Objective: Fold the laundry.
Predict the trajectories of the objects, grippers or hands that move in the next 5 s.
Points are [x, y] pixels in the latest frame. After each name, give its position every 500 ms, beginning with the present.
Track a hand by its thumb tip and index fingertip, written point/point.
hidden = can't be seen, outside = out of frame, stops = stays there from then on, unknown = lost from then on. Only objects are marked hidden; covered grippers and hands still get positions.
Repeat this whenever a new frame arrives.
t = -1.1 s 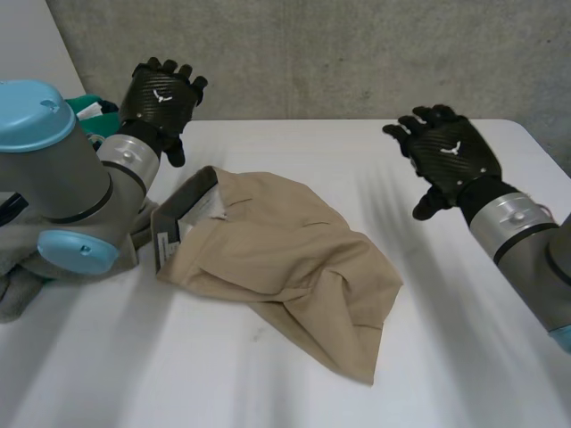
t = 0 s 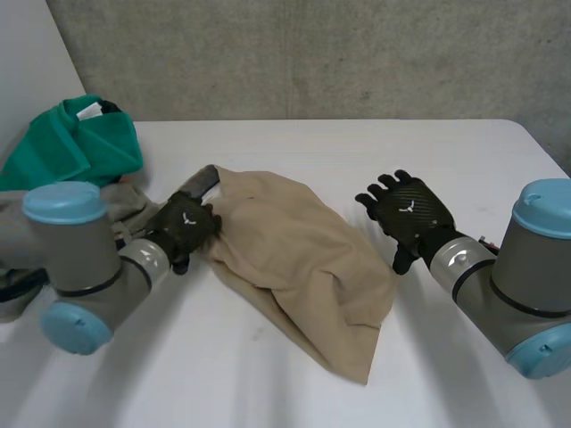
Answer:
khaki shorts: [293, 259] [284, 243] [279, 157] [294, 259] [294, 255] [287, 182] [281, 113] [279, 116] [259, 66] [275, 218] [287, 258]
left robot hand: [181, 271]/[217, 220] [219, 194]/[236, 161] [336, 123]/[373, 80] [236, 255]/[271, 169] [202, 331]/[230, 275] outside outside [184, 41]/[187, 21] outside [155, 52]/[166, 22] [193, 147]/[203, 77]
right robot hand: [399, 271]/[357, 197] [405, 266]/[365, 193] [451, 219]/[431, 141] [430, 278]/[379, 209] [413, 317]/[377, 272] [439, 189]/[419, 160] [459, 59]/[448, 36] [411, 101]/[403, 73] outside [406, 96]/[396, 58] [398, 169]/[377, 102]

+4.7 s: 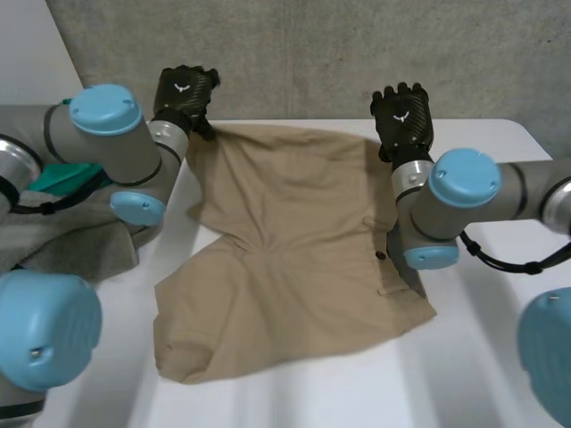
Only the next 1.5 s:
khaki shorts: [287, 251] [287, 264] stops
left robot hand: [211, 136]/[217, 80] [177, 157]/[190, 74] [180, 256]/[201, 188] [183, 355]/[212, 302]
right robot hand: [384, 158]/[374, 104] [410, 178]/[379, 99] [410, 237]/[382, 178] [410, 295]/[384, 256]

